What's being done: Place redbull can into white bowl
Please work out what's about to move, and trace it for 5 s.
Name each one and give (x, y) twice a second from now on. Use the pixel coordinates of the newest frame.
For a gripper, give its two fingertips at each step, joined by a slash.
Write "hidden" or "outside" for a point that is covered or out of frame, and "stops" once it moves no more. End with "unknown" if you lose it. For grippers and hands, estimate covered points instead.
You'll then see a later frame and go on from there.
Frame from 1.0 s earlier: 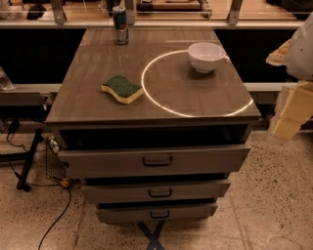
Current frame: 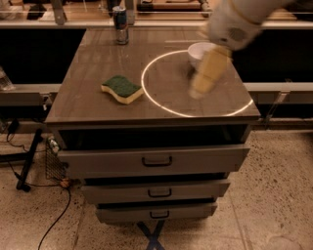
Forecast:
blue and silver Red Bull can: (121, 25) (121, 25) (121, 25) (121, 25) (122, 25) (121, 29) (120, 33) (119, 36) stops
robot gripper: (195, 95)/(200, 32) (130, 70)/(145, 17) (113, 63)/(129, 13) (116, 63)/(131, 19) (131, 65)/(146, 37) (129, 60)/(143, 36) (128, 54)/(140, 35) (125, 50)/(136, 34) (120, 46)/(131, 31) (115, 43)/(127, 28) (111, 42)/(123, 28)

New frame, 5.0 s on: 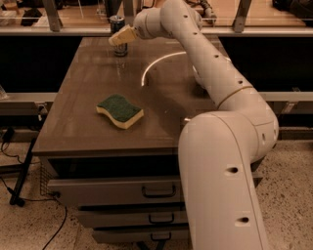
blue and silver Red Bull can: (119, 36) (119, 36) (118, 35) (112, 33) (126, 20) (154, 10) (193, 18) (222, 34) (221, 47) (216, 54) (213, 58)
robot gripper: (111, 42)/(123, 28) (111, 43)/(122, 31) (111, 38)/(119, 31) (105, 34)/(113, 29) (119, 21)/(127, 16) (146, 9)/(153, 6) (184, 19)/(190, 14) (212, 37)/(217, 31) (212, 49)/(216, 42) (206, 55)/(211, 48) (203, 57)/(208, 50)

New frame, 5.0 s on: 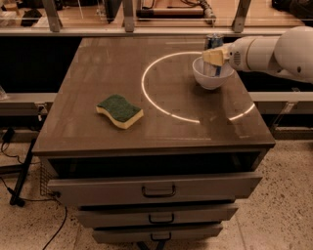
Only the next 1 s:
robot gripper: (203, 57)/(208, 50) (204, 52)/(210, 45) (205, 48)/(211, 40)

